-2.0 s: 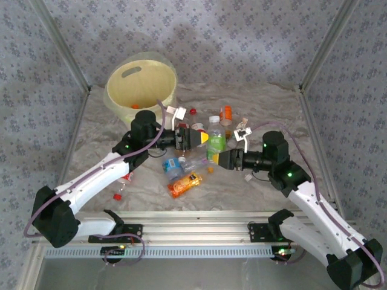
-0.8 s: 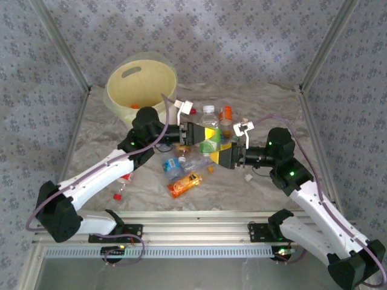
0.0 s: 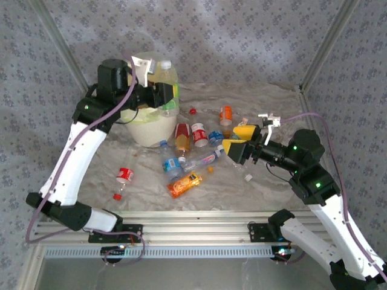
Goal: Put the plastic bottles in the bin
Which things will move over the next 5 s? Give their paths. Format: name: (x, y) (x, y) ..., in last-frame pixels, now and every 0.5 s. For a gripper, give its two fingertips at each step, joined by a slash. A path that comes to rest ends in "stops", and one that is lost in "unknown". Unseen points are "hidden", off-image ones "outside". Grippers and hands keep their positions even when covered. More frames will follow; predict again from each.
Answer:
green-label bottle: (167, 89) (158, 77) (153, 85) (156, 90) hidden hidden hidden hidden hidden hidden hidden
clear unlabelled bottle with white cap: (238, 166) (238, 166) (238, 166) (238, 166) (238, 166) (238, 166) (238, 166) (238, 166) (238, 166) (238, 166) (238, 156)
robot's left gripper: (165, 88)/(174, 89) (153, 74)/(163, 77) (148, 88)/(158, 90) (155, 103)/(165, 104) (153, 106)/(169, 107) (143, 91)/(164, 92) (156, 108)/(173, 111) (179, 130)/(193, 136) (183, 130)/(197, 136) (185, 131)/(199, 138) (188, 133)/(202, 138)
robot's right gripper: (223, 141)/(234, 130) (227, 141)/(239, 130) (226, 143)/(240, 134) (224, 145)/(238, 137) (225, 146)/(242, 142) (229, 159)/(248, 157) (232, 169)/(250, 168) (233, 173)/(252, 171) (232, 177)/(247, 175) (236, 182)/(246, 182) (239, 177)/(245, 176)

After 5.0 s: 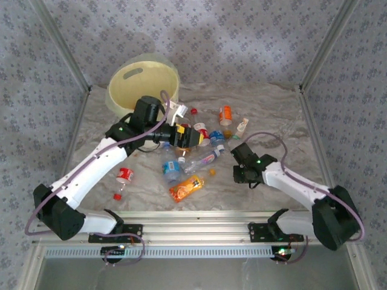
clear unlabelled bottle with white cap: (238, 156) (233, 143) (226, 139) (220, 143) (214, 143) (207, 133) (194, 113) (167, 86) (148, 86) (145, 94) (144, 100)
robot's left gripper: (189, 133)/(202, 138) (200, 133)/(212, 133) (209, 136)/(221, 134) (213, 136)/(224, 136) (215, 137)/(222, 137) (209, 130)/(216, 129) (196, 99)/(205, 101) (161, 73)/(173, 76) (143, 77)/(155, 80) (139, 91)/(151, 94) (142, 100)/(155, 102)
robot's right gripper: (239, 176)/(245, 176) (231, 163)/(237, 162) (221, 160)/(226, 159) (216, 165)/(221, 163) (213, 166)/(218, 164) (211, 164)/(226, 158) (215, 148)/(231, 138) (213, 141)/(229, 130) (211, 142)/(228, 131) (212, 143)/(229, 134) (213, 142)/(231, 134)

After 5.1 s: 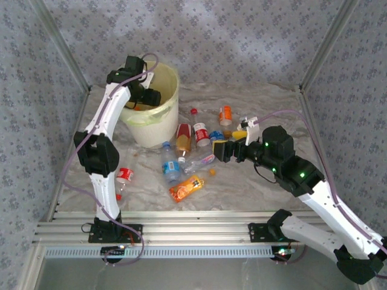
clear unlabelled bottle with white cap: (145, 101) hidden hidden hidden hidden (151, 106) (151, 106) (151, 106) (151, 106) (151, 106) hidden
dark-blue-label bottle with white cap: (215, 134) (215, 134) (215, 134) (215, 134) (215, 134) (215, 133) (215, 130) (212, 128) (206, 132) (201, 137) (198, 132)
robot's left gripper: (141, 100)/(156, 102) (136, 91)/(158, 92) (141, 99)/(163, 103) (173, 132)/(190, 138) (185, 137)/(201, 144) (188, 141)/(204, 146) (190, 141)/(206, 145) (196, 137)/(211, 134) (197, 132)/(209, 126) (198, 128)/(205, 123) (195, 128)/(203, 124)
robot's right gripper: (214, 142)/(233, 135) (220, 144)/(236, 141) (223, 147)/(238, 147) (223, 147)/(234, 147) (218, 146)/(227, 147) (216, 147)/(224, 148) (217, 143)/(223, 143) (215, 143)/(221, 142) (211, 151)/(216, 150) (207, 157)/(211, 155) (203, 158)/(215, 153)

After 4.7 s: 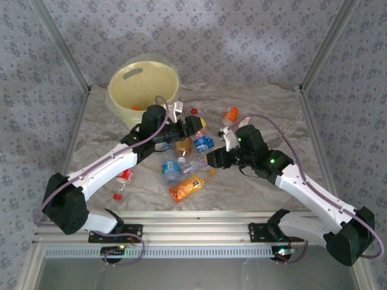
dark-blue-label bottle with white cap: (201, 137) (196, 129) (181, 95) (157, 83) (141, 82) (140, 94) (142, 99) stops
robot's left gripper: (198, 129)/(205, 124) (193, 119)/(200, 116) (177, 79)/(189, 83) (143, 62)/(158, 65) (136, 71)/(150, 74) (133, 87)/(147, 90) (128, 91)/(149, 94) (127, 83)/(151, 83) (143, 97)/(163, 96) (168, 121)/(186, 123) (184, 134)/(200, 136)
robot's right gripper: (205, 158)/(211, 155) (204, 156)/(220, 148) (213, 141)/(230, 132) (214, 140)/(232, 131) (216, 142)/(234, 134) (216, 143)/(235, 136) (218, 144)/(238, 138) (226, 143)/(246, 142) (239, 140)/(261, 146) (238, 142)/(259, 148) (238, 136)/(251, 142)

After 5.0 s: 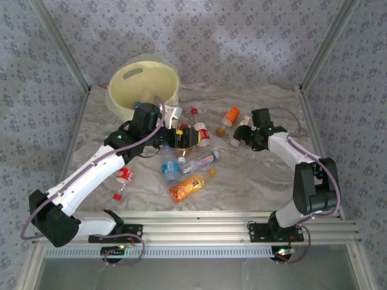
beige-label bottle with green neck band: (241, 130) (241, 129) (241, 129) (243, 129) (243, 127) (230, 129) (224, 131) (221, 131) (221, 129) (217, 124) (198, 102)
robot's left gripper: (184, 134)/(199, 136) (187, 135)/(203, 137) (189, 134)/(205, 137) (190, 135)/(206, 138) (197, 137)/(213, 137) (210, 130)/(225, 127) (213, 128)/(227, 125) (215, 127)/(228, 122) (216, 123)/(223, 120) (213, 123)/(220, 121) (204, 97)/(212, 99)
robot's right gripper: (238, 136)/(251, 142) (234, 136)/(243, 143) (233, 137)/(241, 142) (237, 139)/(243, 143) (238, 142)/(244, 144) (227, 147)/(233, 148) (222, 150)/(227, 150) (220, 150)/(225, 150) (219, 148)/(224, 148) (213, 147)/(228, 146) (218, 134)/(232, 131)

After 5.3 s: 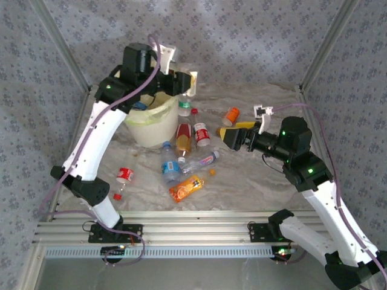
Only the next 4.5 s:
beige-label bottle with green neck band: (187, 88) (151, 79) (145, 89) (141, 97) (140, 100) (137, 101) hidden hidden (136, 103) (136, 103)
robot's left gripper: (181, 77)/(191, 79) (144, 65)/(155, 68) (136, 79)/(146, 81) (130, 87)/(143, 89) (128, 86)/(147, 88) (133, 86)/(154, 85) (168, 115)/(185, 118) (182, 132)/(198, 136) (189, 139)/(205, 144) (190, 140)/(206, 145)
robot's right gripper: (222, 130)/(236, 126) (223, 130)/(238, 126) (223, 129)/(238, 126) (223, 131)/(239, 128) (223, 131)/(239, 129) (223, 132)/(241, 132) (229, 131)/(246, 137) (227, 130)/(240, 138) (219, 124)/(229, 131) (217, 127)/(226, 133)

